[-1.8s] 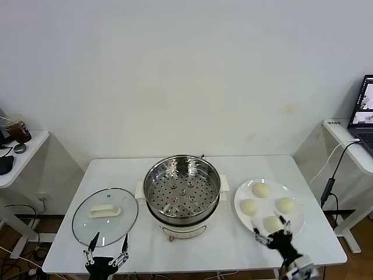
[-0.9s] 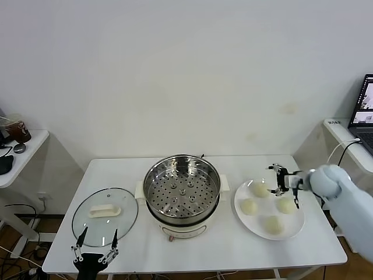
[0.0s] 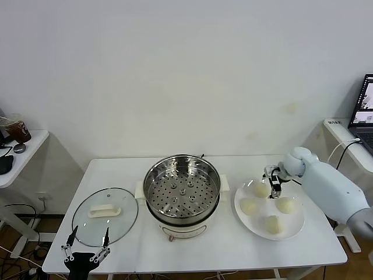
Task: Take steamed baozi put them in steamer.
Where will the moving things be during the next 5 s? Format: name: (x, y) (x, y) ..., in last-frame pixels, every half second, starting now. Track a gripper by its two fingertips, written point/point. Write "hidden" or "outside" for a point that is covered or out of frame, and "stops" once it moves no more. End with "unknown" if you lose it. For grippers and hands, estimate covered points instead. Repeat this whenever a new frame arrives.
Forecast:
white steamed bun: (261, 190) (258, 178) (254, 167) (236, 162) (196, 168) (181, 172) stops
robot's left gripper: (76, 225)/(106, 227) (76, 224)/(107, 226) (77, 224)/(107, 226) (73, 221)/(104, 223) (64, 220)/(96, 220) (61, 220)/(94, 220) (59, 220)/(92, 220) (59, 217)/(92, 217) (59, 214)/(92, 215) (57, 215)/(91, 216) (55, 216)/(88, 217)
robot's right gripper: (262, 182)/(267, 200) (260, 186)/(264, 197) (256, 167)/(260, 179) (215, 143)/(223, 155) (177, 166)/(190, 173) (176, 174)/(189, 177) (174, 172)/(193, 174) (185, 155)/(204, 167) (247, 170)/(259, 190) (258, 193)/(267, 213) (250, 198)/(258, 217)

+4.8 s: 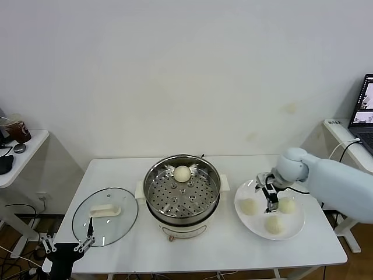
white steamed bun: (249, 206) (251, 199) (252, 192) (254, 185) (221, 165) (181, 176) (165, 186) (160, 189) stops
robot's left gripper: (56, 216)/(89, 217) (54, 216)/(87, 216) (54, 216)/(88, 216) (60, 210)/(93, 211) (57, 205)/(91, 206) (53, 201)/(88, 202) (50, 202)/(85, 202) (49, 200)/(85, 201) (51, 198)/(87, 199) (53, 200)/(88, 201) (51, 203)/(87, 204)
robot's right gripper: (254, 196)/(262, 216) (247, 199)/(254, 217) (248, 201)/(252, 210) (250, 173)/(253, 184) (208, 162)/(211, 174) (177, 176)/(179, 188) (163, 183)/(164, 194) (165, 174)/(167, 195) (219, 169)/(228, 191) (267, 199)/(279, 220) (276, 212)/(286, 234)

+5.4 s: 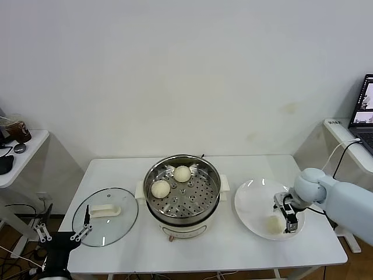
white steamed bun: (274, 225) (273, 214) (271, 203) (243, 180) (197, 185) (181, 201) (180, 204) stops
robot's left gripper: (50, 204)/(85, 204) (48, 204)/(84, 205) (48, 200)/(84, 201) (47, 197)/(84, 198) (42, 198)/(79, 199) (40, 199)/(77, 199) (40, 199)/(77, 199) (38, 196)/(75, 196) (46, 194)/(82, 195) (46, 196)/(83, 197) (45, 198)/(82, 199)
robot's right gripper: (274, 215)/(283, 236) (271, 219)/(277, 232) (270, 200)/(274, 212) (229, 153)/(235, 166) (184, 183)/(197, 191) (174, 202)/(189, 207) (171, 203)/(191, 207) (183, 175)/(205, 187) (245, 168)/(255, 190) (282, 185)/(289, 206) (287, 193)/(294, 212)

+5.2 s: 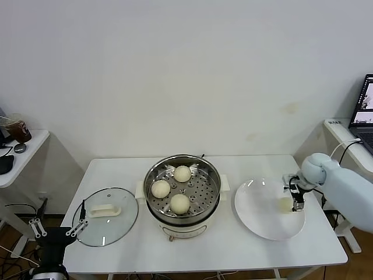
white steamed bun: (286, 205) (285, 202) (285, 197) (247, 167) (210, 171) (201, 180) (201, 182) stops
robot's left gripper: (45, 198)/(81, 199) (45, 198)/(81, 199) (48, 197)/(84, 198) (53, 194)/(89, 196) (51, 194)/(87, 196) (49, 195)/(85, 196) (48, 194)/(84, 195) (47, 193)/(83, 193) (54, 195)/(89, 196) (60, 197)/(94, 199) (70, 202)/(89, 214)
robot's right gripper: (285, 195)/(291, 213) (285, 203)/(288, 212) (283, 191)/(286, 200) (241, 161)/(245, 172) (205, 170)/(208, 181) (202, 178)/(204, 189) (202, 175)/(205, 193) (204, 166)/(203, 188) (204, 141)/(192, 163) (247, 168)/(225, 180) (302, 200)/(275, 203)

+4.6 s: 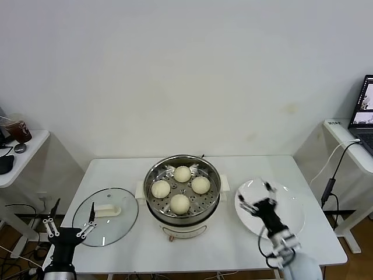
glass lid with cream handle: (105, 217) (105, 217) (105, 217) (105, 217) (105, 217) (98, 215) (85, 200) (109, 187) (154, 181) (176, 183) (183, 184)
robot's left gripper: (58, 198)/(92, 201) (76, 203)/(91, 216) (93, 201)/(98, 215) (102, 194)/(104, 207) (103, 194)/(104, 201) (99, 195)/(99, 197) (74, 181)/(76, 182) (99, 158)/(100, 160) (153, 154)/(154, 156) (175, 156)/(175, 158) (181, 158)/(182, 160)
robot's right gripper: (260, 176)/(236, 186) (308, 204)/(280, 206) (318, 216)/(290, 215) (320, 222)/(291, 221) (316, 224)/(288, 224) (309, 223)/(281, 223) (296, 222)/(270, 223) (287, 221)/(262, 224) (279, 220)/(255, 223) (274, 221)/(250, 224) (273, 221)/(249, 225)

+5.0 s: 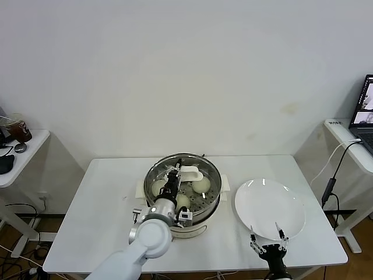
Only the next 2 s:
robot's left gripper: (181, 158)/(182, 160) (180, 160)/(181, 162) (179, 158)/(181, 167) (170, 165)/(183, 184) (124, 201)/(152, 211)
robot's right gripper: (273, 221)/(249, 225) (272, 222)/(248, 225) (269, 221)/(245, 225) (268, 222)/(244, 226) (263, 223)/(239, 228)

